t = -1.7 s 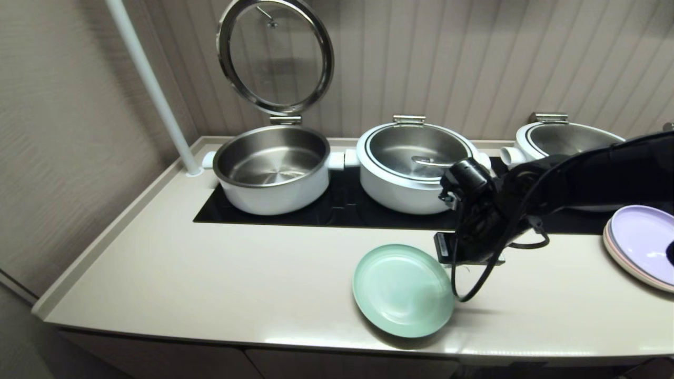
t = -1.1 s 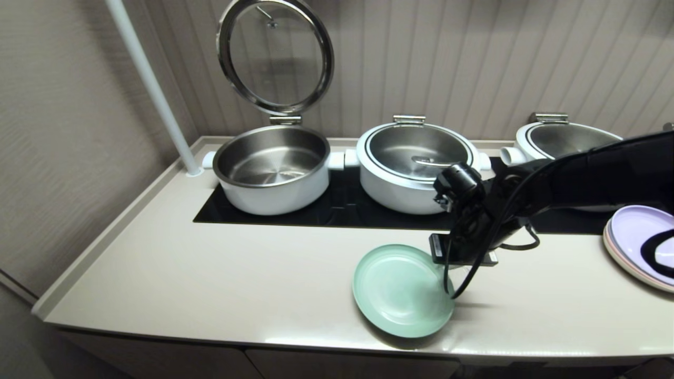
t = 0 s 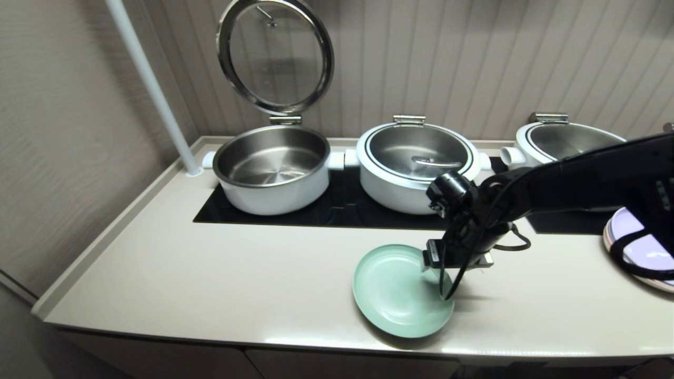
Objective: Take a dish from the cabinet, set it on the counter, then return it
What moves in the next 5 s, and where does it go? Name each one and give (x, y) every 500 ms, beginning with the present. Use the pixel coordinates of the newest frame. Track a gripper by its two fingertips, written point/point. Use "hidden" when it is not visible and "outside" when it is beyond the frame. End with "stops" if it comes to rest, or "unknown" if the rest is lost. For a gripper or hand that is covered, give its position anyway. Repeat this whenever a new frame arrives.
green plate: (403, 291) (403, 291) (403, 291) (403, 291) (403, 291) (394, 270) (395, 270) (399, 271) (412, 273) (424, 275) (436, 278)
robot's right gripper: (424, 271)/(466, 269) (419, 272)/(463, 269) (418, 274)/(463, 271) (418, 276)/(464, 273) (425, 275)/(456, 273) (437, 271)/(441, 271) (438, 270)/(443, 270) (443, 268)/(447, 268) (456, 270)/(459, 271) (476, 280)/(479, 281) (491, 279)/(495, 280)

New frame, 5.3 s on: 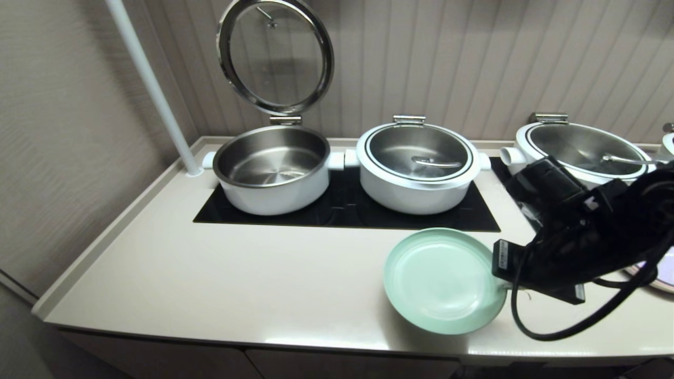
green plate: (445, 281) (470, 300) (494, 319) (515, 341) (535, 363) (543, 374) stops
robot's right gripper: (503, 285)/(506, 286) (525, 300)/(529, 302) (564, 331)/(568, 333) outside outside outside outside outside stops

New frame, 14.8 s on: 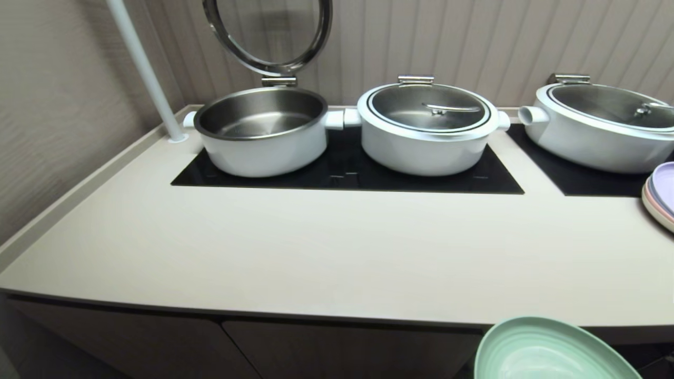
green plate: (556, 367) (561, 363) (555, 362) (555, 363) (554, 366) (555, 369) (560, 374) (568, 377) (588, 378) (598, 374) (602, 370)

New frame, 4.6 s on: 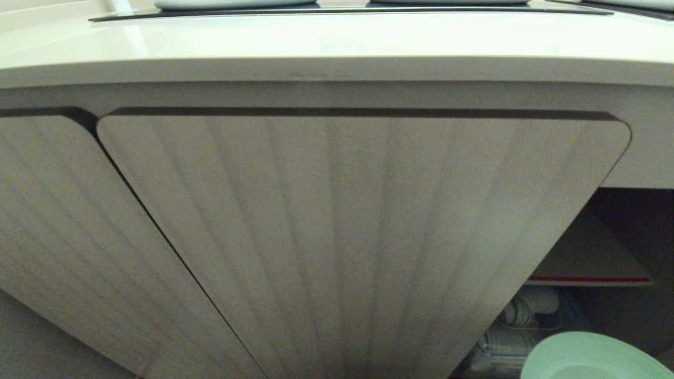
green plate: (600, 374) (603, 369) (606, 364) (609, 358) (615, 351) (619, 348) (614, 341) (606, 331) (598, 323) (592, 312) (585, 300)
robot's right gripper: outside outside outside outside outside outside outside outside outside (645, 366)/(647, 371) (633, 348)/(635, 352)

